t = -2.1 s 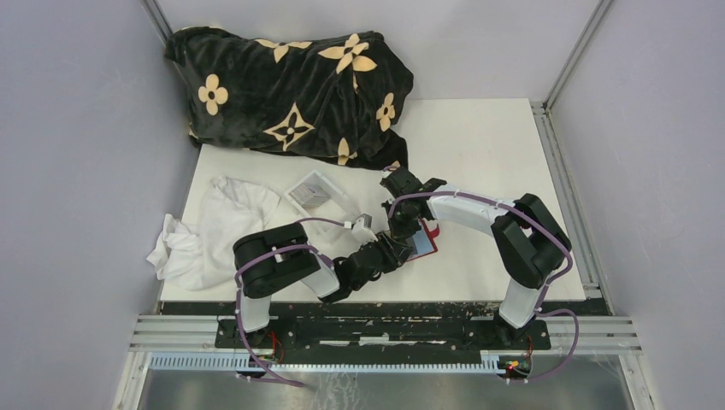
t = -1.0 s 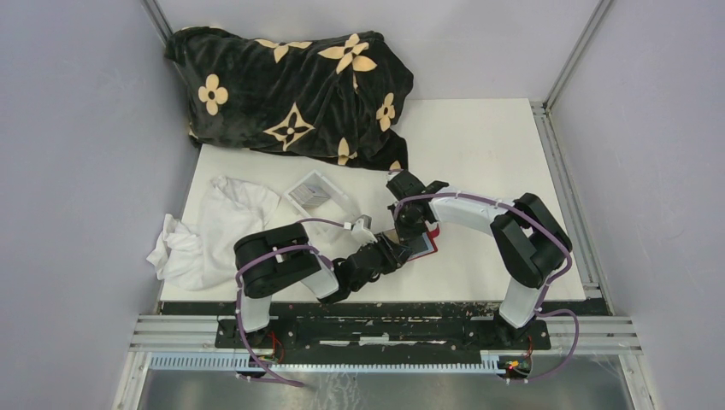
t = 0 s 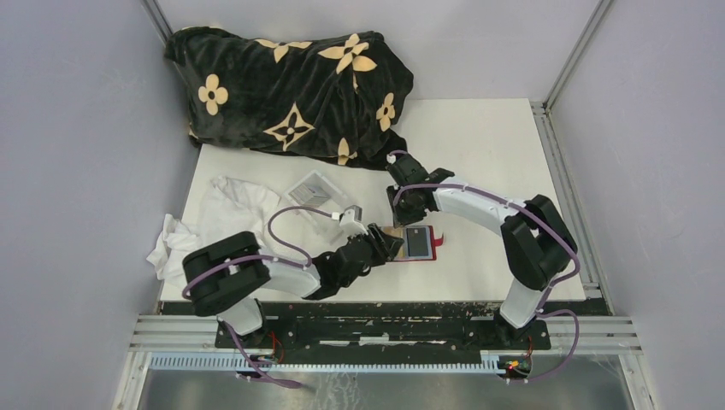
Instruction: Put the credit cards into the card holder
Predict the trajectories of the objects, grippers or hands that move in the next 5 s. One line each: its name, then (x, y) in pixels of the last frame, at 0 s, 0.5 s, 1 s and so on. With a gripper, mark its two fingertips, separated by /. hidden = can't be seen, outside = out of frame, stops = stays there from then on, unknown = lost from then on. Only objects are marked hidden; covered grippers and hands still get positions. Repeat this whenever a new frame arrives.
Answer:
robot's left gripper: (391, 242)/(402, 239) (372, 244)/(386, 240) (408, 235)/(423, 234) (409, 231)/(426, 232) (405, 226)/(422, 226) (376, 234)/(396, 230) (362, 238)/(379, 233) (371, 235)/(386, 230) stops
robot's right gripper: (396, 224)/(402, 223) (413, 203)/(422, 202) (425, 176)/(433, 177) (427, 177)/(427, 177) (432, 176)/(442, 179) (420, 196)/(443, 195) (428, 223)/(453, 221) (440, 238)/(455, 238) (439, 237)/(443, 238) (435, 231)/(435, 231) (426, 222)/(426, 222)

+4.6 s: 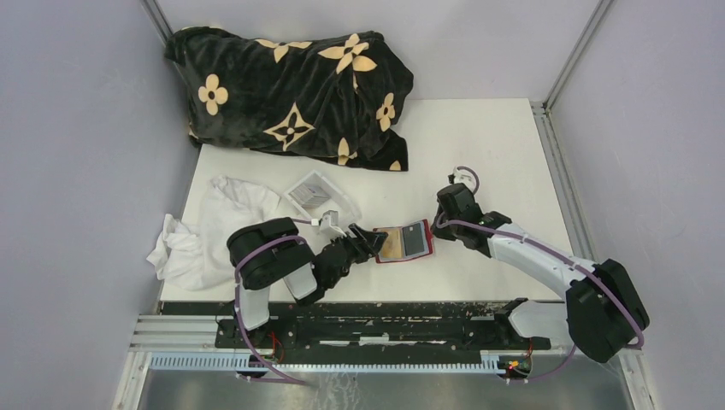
robot's left gripper: (373, 238)/(386, 234) (378, 238)/(390, 234) (386, 239)/(398, 236) (389, 239)/(402, 236) (371, 246)/(382, 242) (366, 241)/(377, 235) (367, 234)/(381, 230) (372, 222)/(388, 220) (399, 220)/(413, 221) (402, 236)/(414, 238) (399, 238)/(411, 240)
robot's right gripper: (433, 228)/(433, 228) (424, 220)/(424, 220) (421, 223)/(421, 223) (418, 223)/(418, 223) (405, 232)/(405, 232) (392, 244)/(394, 245) (380, 245)/(394, 245) (384, 246)/(398, 245) (414, 234)/(429, 234) (418, 237)/(433, 241) (410, 237)/(422, 243)

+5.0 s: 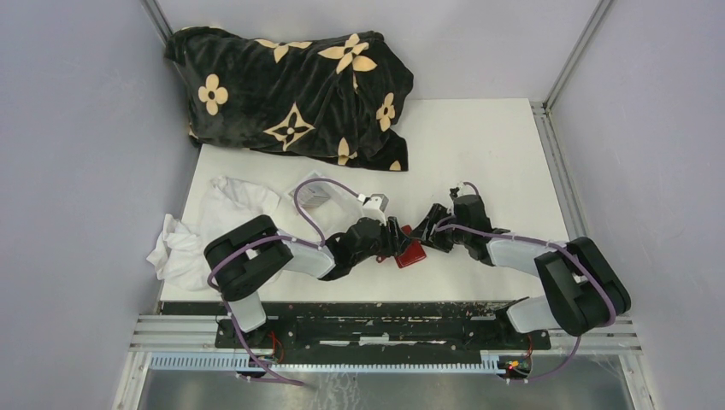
red card holder: (407, 248) (406, 249) (402, 249) (400, 249) (393, 247) (392, 244) (401, 238) (436, 207) hidden hidden hidden
robot's left gripper: (398, 238)/(410, 240) (397, 241)/(408, 242) (393, 240)/(404, 239) (392, 239)/(402, 238) (391, 236)/(400, 235) (391, 236)/(399, 235) (389, 237)/(400, 235) (363, 239)/(378, 236) (344, 248)/(359, 246) (337, 254)/(351, 251) (344, 253)/(357, 251)
robot's right gripper: (409, 236)/(420, 242) (408, 239)/(418, 245) (414, 255)/(424, 261) (401, 254)/(410, 260) (387, 257)/(392, 261) (387, 247)/(390, 252) (400, 246)/(400, 246) (440, 218)/(440, 218) (421, 241)/(421, 241) (391, 252)/(399, 247) (395, 240)/(405, 237)

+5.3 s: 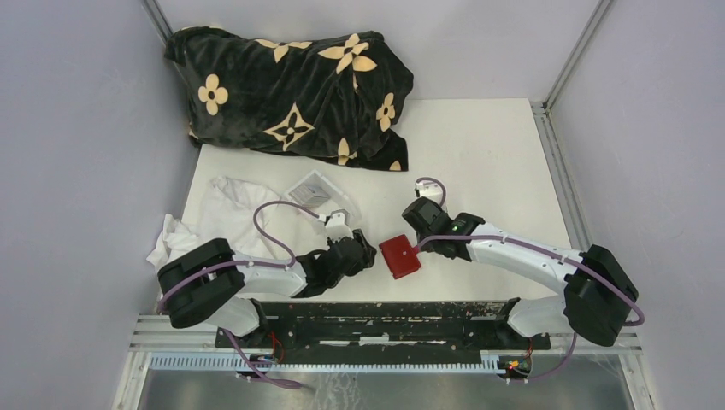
robot's left gripper: (362, 251)/(374, 249) (370, 249)/(382, 247) (373, 249)/(386, 247) (375, 249)/(388, 247) (376, 248)/(389, 246) (378, 248)/(390, 245) (378, 247)/(391, 245) (379, 247)/(391, 245) stops
robot's right gripper: (424, 240)/(434, 238) (421, 238)/(430, 236) (422, 240)/(429, 239) (421, 239)/(425, 239) (421, 241)/(421, 241) (421, 241)/(422, 241) (420, 241)/(421, 241) (421, 243)/(421, 243) (414, 248)/(414, 248) (407, 252)/(407, 252) (405, 253)/(405, 253)

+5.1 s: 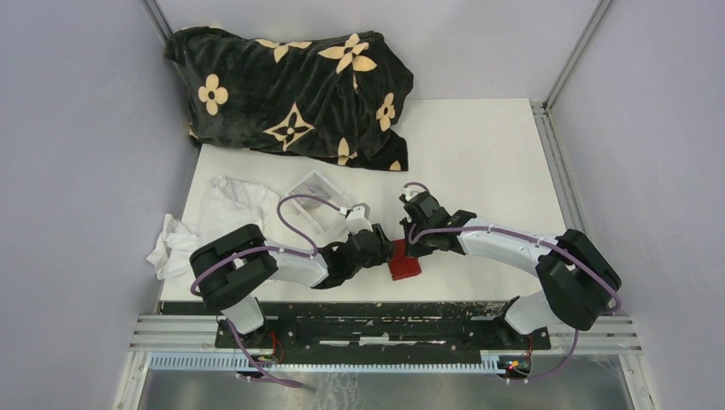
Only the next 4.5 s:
robot's left gripper: (384, 248)/(394, 246) (384, 248)/(394, 246) (384, 248)/(395, 246) (385, 247)/(395, 246) (385, 248)/(396, 246) (384, 247)/(396, 246) (384, 247)/(396, 245) (368, 229)/(386, 228) (313, 210)/(336, 207) (273, 215)/(297, 207)
robot's right gripper: (405, 253)/(405, 253) (405, 253)/(405, 253) (403, 252)/(403, 252) (400, 250)/(400, 250) (407, 250)/(409, 250) (409, 250)/(413, 250) (409, 246)/(414, 245) (432, 228)/(439, 227) (451, 212)/(470, 212) (454, 208)/(475, 210)

